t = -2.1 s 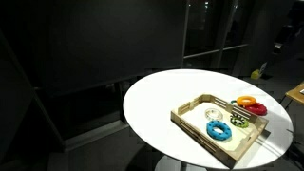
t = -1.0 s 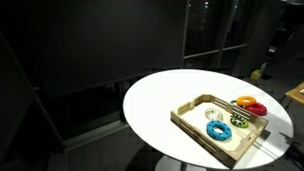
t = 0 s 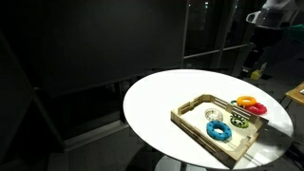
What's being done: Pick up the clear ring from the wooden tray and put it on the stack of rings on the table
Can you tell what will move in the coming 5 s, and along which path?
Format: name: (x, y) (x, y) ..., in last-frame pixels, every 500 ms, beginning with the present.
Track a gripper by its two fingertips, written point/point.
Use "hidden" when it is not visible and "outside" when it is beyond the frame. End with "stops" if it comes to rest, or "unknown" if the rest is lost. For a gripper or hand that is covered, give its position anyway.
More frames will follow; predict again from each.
gripper: (249, 69)/(243, 77) (242, 81)/(237, 89) (241, 88)/(236, 98) (240, 88)/(235, 98) (240, 91)/(235, 101) (234, 96)/(229, 106) (227, 99)/(222, 109) (221, 101)/(215, 110) (221, 101)/(215, 111) (219, 101)/(213, 110) (218, 104)/(211, 112)

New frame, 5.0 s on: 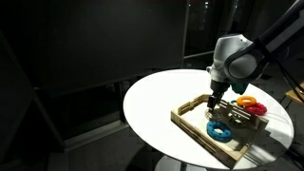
clear ring: (214, 114) (214, 114) (214, 114) (213, 114) (212, 114) (211, 113) (213, 107) (219, 96) (226, 96) (232, 97) (237, 98)
gripper: (218, 104)/(211, 112) (219, 105)/(212, 113) (219, 105)/(213, 113) (217, 107)/(213, 112) (215, 109)/(213, 111) (215, 109)/(213, 111) (216, 103)/(214, 105) (223, 93)/(221, 95) (232, 88)/(230, 90) (240, 90)/(237, 92) (243, 95)/(240, 96)

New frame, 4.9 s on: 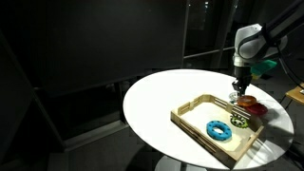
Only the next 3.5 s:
gripper: (243, 95)/(240, 96) (245, 95)/(241, 98) (248, 93)/(239, 99) (245, 91)/(236, 97) (240, 87)/(232, 93) (244, 84)/(236, 90) (253, 80)/(245, 86) (262, 73)/(253, 80)

